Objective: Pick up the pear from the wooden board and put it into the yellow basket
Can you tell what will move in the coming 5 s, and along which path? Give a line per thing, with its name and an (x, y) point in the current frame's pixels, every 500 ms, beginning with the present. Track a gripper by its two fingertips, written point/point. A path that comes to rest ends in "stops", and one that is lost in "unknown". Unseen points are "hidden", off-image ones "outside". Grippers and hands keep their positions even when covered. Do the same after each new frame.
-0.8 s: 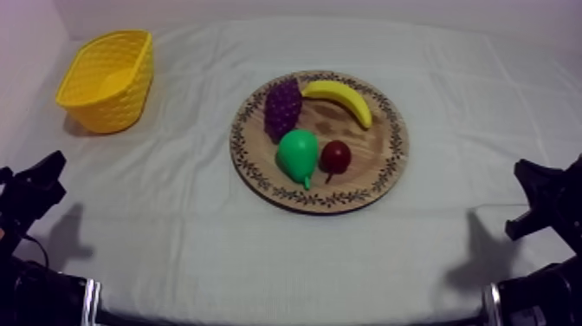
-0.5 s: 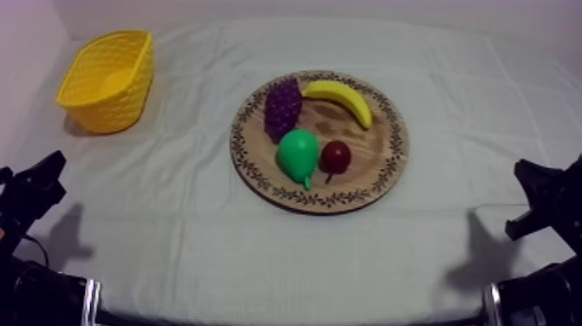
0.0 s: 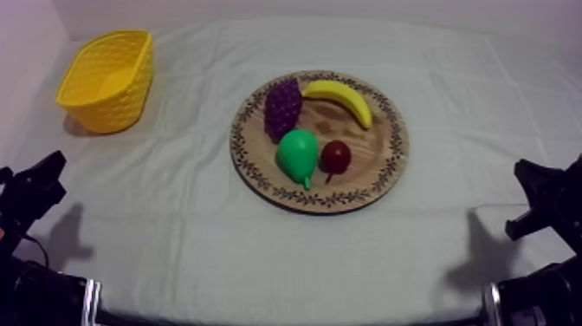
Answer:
robot's left gripper: (66, 164)/(66, 164) (65, 162)/(65, 162) (42, 123)/(42, 123) (20, 64)/(20, 64) (26, 62)/(26, 62) outside outside (202, 31)/(202, 31) (252, 85)/(252, 85) (253, 105)/(282, 111) (232, 109)/(301, 119)

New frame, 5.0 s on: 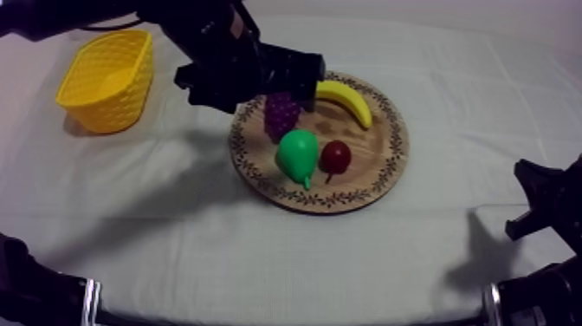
green pear: (298, 157) (298, 157) (298, 157) (297, 157) (296, 158) (258, 126) (168, 25) (123, 23) (93, 49) (108, 75) (124, 80)
small red fruit with stem: (336, 158) (336, 158) (336, 158) (336, 156) (336, 155) (326, 148) stops
robot's left gripper: (232, 109)/(301, 119) (252, 125)/(316, 139) (261, 137)/(318, 152) (269, 147)/(323, 164) (277, 152)/(315, 164) (239, 130)/(281, 139) (147, 22)/(192, 16) (67, 6)/outside (74, 55)/(110, 47) (59, 66)/(109, 53) (27, 28)/(56, 18)

